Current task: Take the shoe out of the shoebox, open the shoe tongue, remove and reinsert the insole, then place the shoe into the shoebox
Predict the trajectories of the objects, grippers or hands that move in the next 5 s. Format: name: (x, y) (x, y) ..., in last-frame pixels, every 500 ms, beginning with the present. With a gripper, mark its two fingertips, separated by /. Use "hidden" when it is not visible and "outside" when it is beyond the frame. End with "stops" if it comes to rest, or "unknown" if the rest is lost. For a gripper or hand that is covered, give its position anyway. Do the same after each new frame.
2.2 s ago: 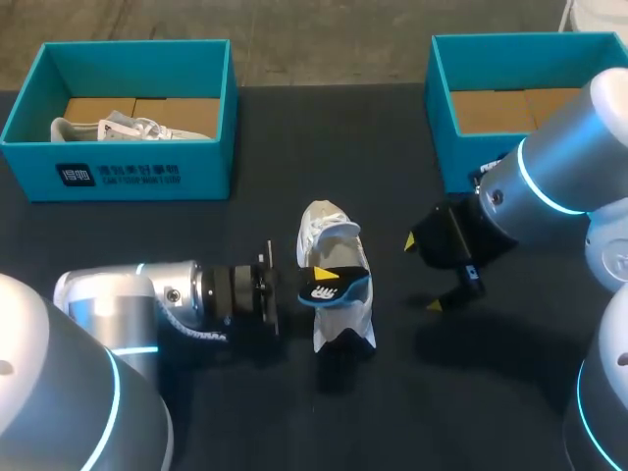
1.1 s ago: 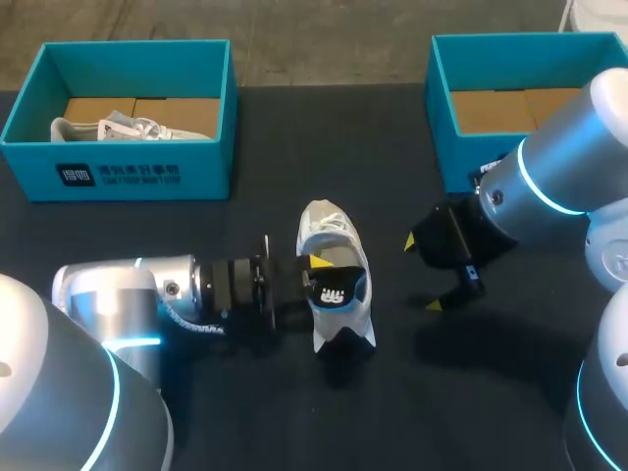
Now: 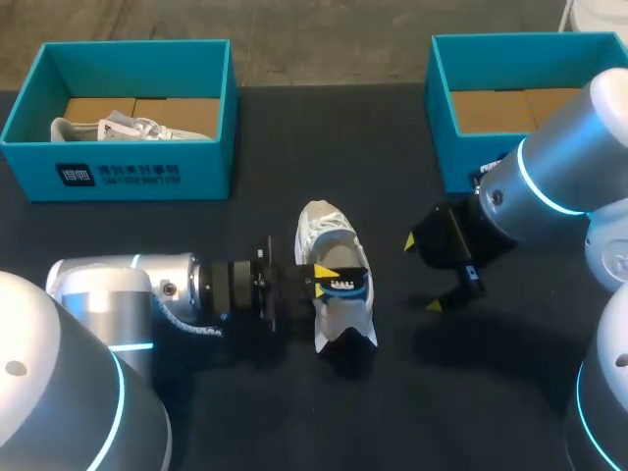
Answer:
robot's left gripper: (338, 278)/(338, 282) (334, 278)/(334, 281) (337, 263)/(337, 283) (340, 273)/(340, 291) (342, 282)/(342, 286) (338, 281)/(338, 284) (345, 264)/(345, 291) (350, 268)/(350, 289) (349, 284)/(348, 287) (347, 275)/(347, 281) (344, 259)/(344, 284)

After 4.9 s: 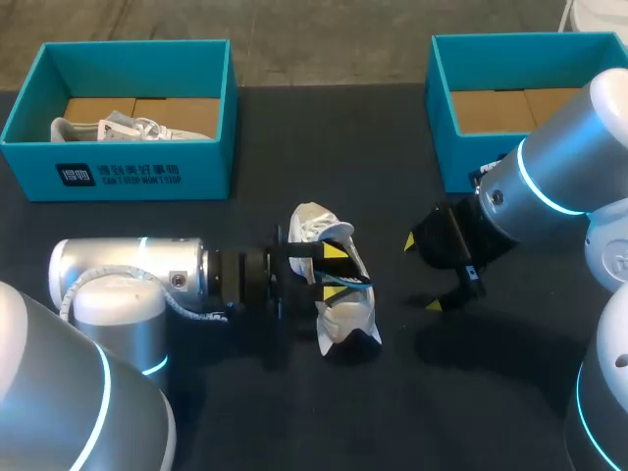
robot's left gripper: (346, 258)/(346, 284) (341, 280)/(341, 283) (340, 277)/(340, 280) (347, 270)/(346, 283) (345, 283)/(345, 285) (342, 283)/(342, 285) (340, 257)/(337, 290) (330, 253)/(326, 284) (319, 266)/(319, 267) (309, 265)/(308, 266) (310, 252)/(309, 252)

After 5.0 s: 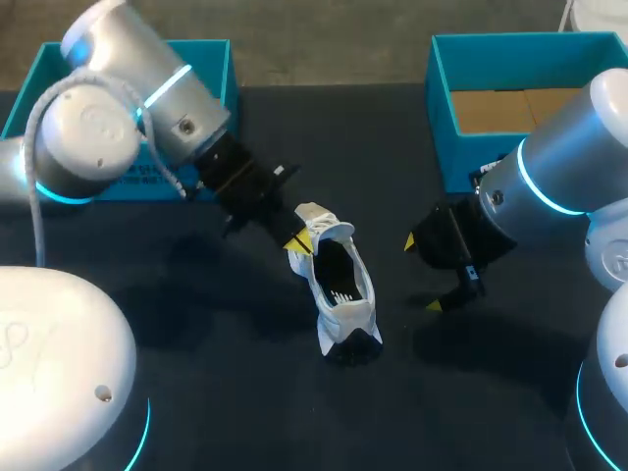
robot's left gripper: (310, 252)/(309, 252) (309, 250)/(308, 250) (312, 250)/(311, 251) (314, 255)/(314, 255) (313, 254)/(312, 255) (315, 262)/(314, 262) (319, 271)/(318, 272) (332, 280)/(331, 280) (338, 293)/(337, 293) (344, 309)/(343, 309) (349, 310)/(348, 310)
robot's right gripper: (431, 303)/(412, 252) (431, 303)/(412, 252) (431, 303)/(413, 253) (460, 278)/(443, 229) (480, 258)/(463, 207) (517, 242)/(500, 192) (552, 218)/(536, 166) (555, 222)/(539, 169) stops

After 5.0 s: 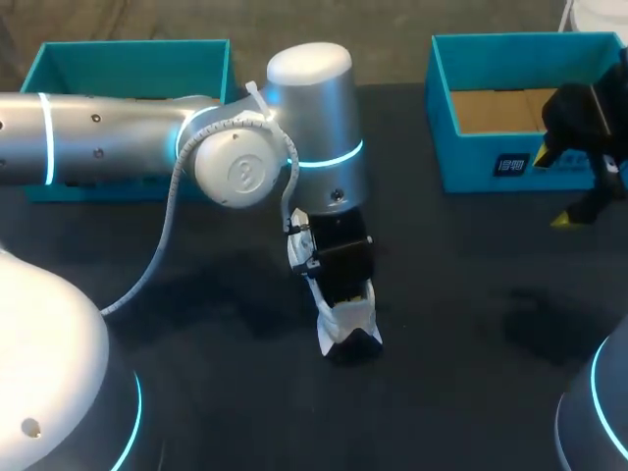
robot's left gripper: (349, 310)/(348, 310) (352, 316)/(351, 316) (347, 289)/(346, 289) (340, 271)/(339, 272) (348, 266)/(328, 273) (363, 264)/(316, 281) (363, 266)/(315, 282) (366, 262)/(317, 279) (360, 241)/(309, 257) (337, 222)/(312, 230) (340, 243)/(317, 251)
robot's right gripper: (557, 223)/(541, 170) (557, 223)/(541, 170) (556, 223)/(541, 170) (557, 223)/(541, 170) (557, 223)/(541, 170) (557, 223)/(541, 170) (559, 221)/(543, 168) (585, 212)/(571, 158) stops

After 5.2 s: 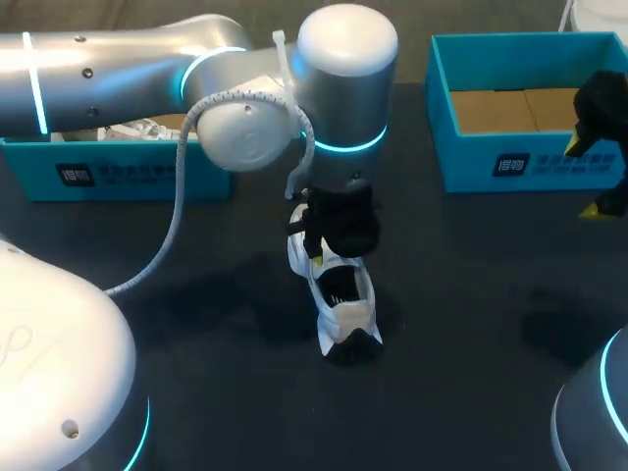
robot's left gripper: (341, 252)/(319, 260) (347, 250)/(320, 261) (349, 247)/(319, 270) (327, 238)/(300, 280) (330, 238)/(302, 279) (329, 238)/(302, 279) (326, 230)/(320, 278) (334, 276)/(342, 327) (339, 298)/(352, 349) (344, 311)/(359, 360) (345, 315)/(359, 358)

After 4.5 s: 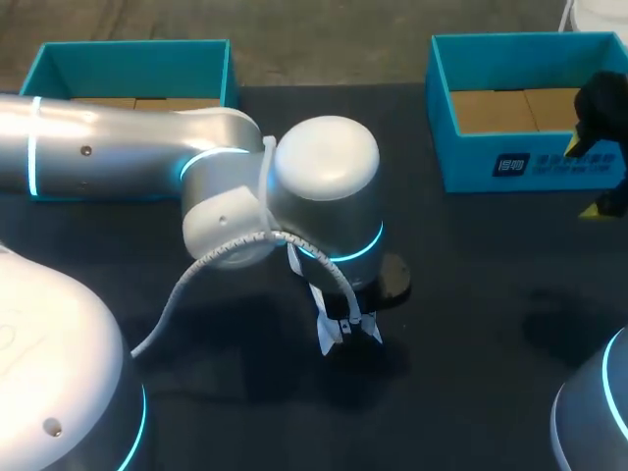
white sneaker: (336, 281) (333, 279) (331, 278) (329, 265) (326, 238) (315, 201) (313, 185) (291, 168) (239, 151) (184, 135) (137, 115)
black and blue insole: hidden hidden hidden hidden hidden hidden hidden hidden (236, 149) (177, 130) (128, 107)
robot's left gripper: (344, 311)/(359, 360) (345, 315)/(359, 358) (352, 340)/(355, 350) (351, 335)/(353, 344) (333, 300)/(333, 309) (311, 261)/(310, 270) (304, 246)/(302, 255) (286, 241)/(283, 250) (215, 210)/(211, 218) (149, 191)/(143, 198) (85, 167)/(78, 174)

